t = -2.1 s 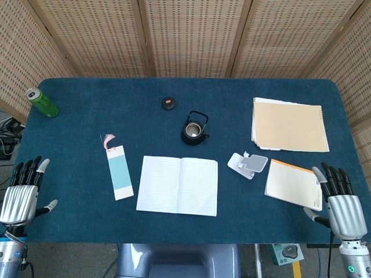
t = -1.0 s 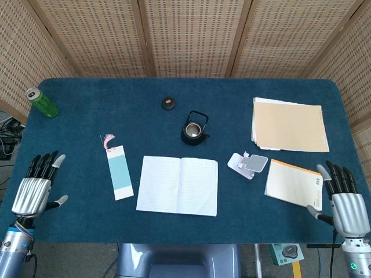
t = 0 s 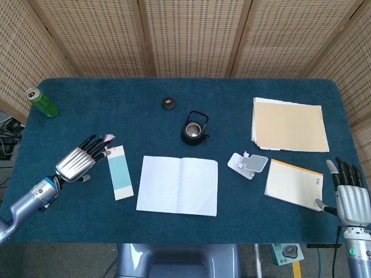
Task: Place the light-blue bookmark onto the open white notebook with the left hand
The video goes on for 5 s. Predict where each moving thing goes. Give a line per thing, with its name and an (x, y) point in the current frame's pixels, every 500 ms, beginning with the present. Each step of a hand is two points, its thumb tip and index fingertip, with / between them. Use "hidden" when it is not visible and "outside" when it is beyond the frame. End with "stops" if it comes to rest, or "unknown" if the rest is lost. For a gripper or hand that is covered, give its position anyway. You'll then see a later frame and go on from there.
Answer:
light-blue bookmark with pink tassel: (119, 172) (119, 172) (119, 172) (119, 172) (119, 172) (119, 172) (119, 172) (120, 172) (120, 173) (123, 172) (132, 169)
left robot hand: (89, 177)/(110, 152) (99, 175)/(116, 157) (107, 177)/(126, 161) (109, 177)/(128, 163) (113, 177)/(131, 165) (117, 176)/(132, 166) (119, 175)/(133, 166) (120, 174)/(133, 166) (121, 174)/(132, 166) (123, 174)/(135, 166) (133, 172)/(145, 165)

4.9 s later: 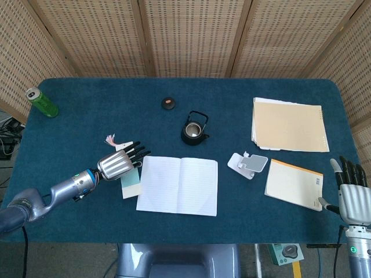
light-blue bookmark with pink tassel: (128, 169) (147, 171) (159, 178) (163, 180) (166, 181) (169, 182) (176, 181) (176, 181) (175, 182) (175, 183) (171, 183)
left robot hand: (129, 171)/(141, 164) (149, 175)/(160, 169) (161, 182)/(172, 179) (166, 185)/(177, 183) (170, 186)/(181, 184) (171, 186)/(184, 184) (169, 185)/(188, 179) (162, 185)/(178, 178) (163, 188)/(179, 182) (162, 191)/(179, 186) (158, 191)/(174, 185)

